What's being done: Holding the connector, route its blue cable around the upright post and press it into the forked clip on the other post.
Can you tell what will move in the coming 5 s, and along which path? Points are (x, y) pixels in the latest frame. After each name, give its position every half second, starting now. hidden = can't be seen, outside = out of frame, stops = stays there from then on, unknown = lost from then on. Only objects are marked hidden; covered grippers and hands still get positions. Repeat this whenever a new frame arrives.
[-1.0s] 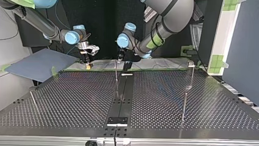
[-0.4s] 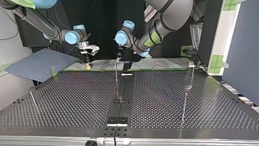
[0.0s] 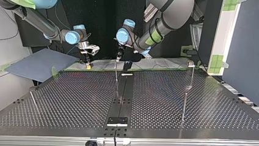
robot's left gripper: (118, 59) (118, 59) (118, 59) (120, 58) (122, 55) (123, 50) (126, 44) (131, 37) (138, 32) (141, 27) (143, 25)

